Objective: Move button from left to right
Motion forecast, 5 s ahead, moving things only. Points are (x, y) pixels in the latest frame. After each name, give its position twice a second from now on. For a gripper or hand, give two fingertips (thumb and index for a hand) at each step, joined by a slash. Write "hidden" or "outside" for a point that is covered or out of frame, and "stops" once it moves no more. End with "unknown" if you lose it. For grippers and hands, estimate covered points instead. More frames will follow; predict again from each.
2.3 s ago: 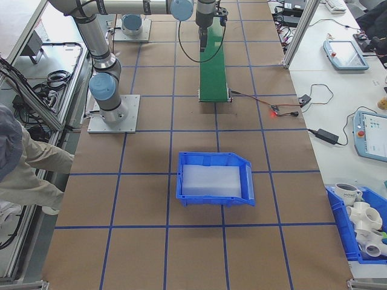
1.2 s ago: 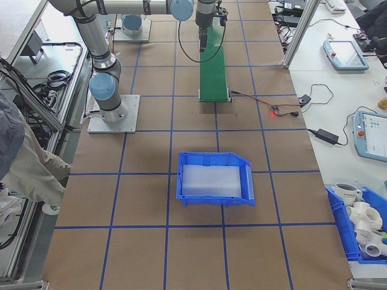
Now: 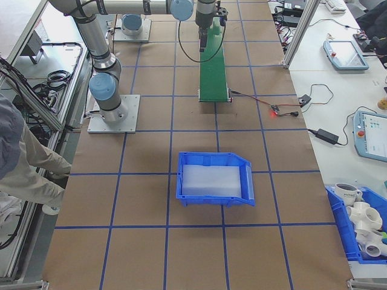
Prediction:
robot gripper: (202, 48)/(202, 52) (204, 49)/(204, 53) (207, 61)/(207, 66) (210, 74)/(210, 78) (210, 78)/(210, 82) (210, 79)/(210, 84) (210, 81)/(210, 85) (210, 79)/(210, 83) (210, 76)/(211, 81) (210, 76)/(211, 81) (210, 80)/(210, 84)
human hand: outside outside outside outside outside outside (30, 119)/(32, 124) (40, 115)/(42, 120) (50, 112)/(52, 116) (55, 111)/(57, 116) (53, 117)/(55, 122)

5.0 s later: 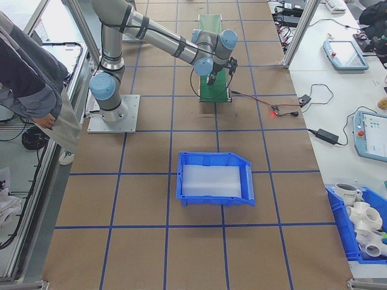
green push button: hidden hidden hidden (214, 100) (214, 129) (214, 157) (214, 183) stops
robot gripper: (210, 80)/(210, 85) (211, 86)/(212, 91) (213, 93)/(214, 98) (214, 100)/(217, 106) (212, 128)/(217, 133) (211, 156)/(218, 160) (209, 182)/(220, 184) (204, 175)/(226, 181) (203, 144)/(223, 154) (204, 109)/(219, 121) (205, 69)/(215, 81)
human hand: (53, 117)/(54, 122) (53, 120)/(55, 125) (53, 123)/(55, 127) (53, 127)/(55, 131) (48, 150)/(47, 155) (42, 174)/(40, 179) (37, 201)/(33, 207) (31, 260)/(30, 267) outside outside outside

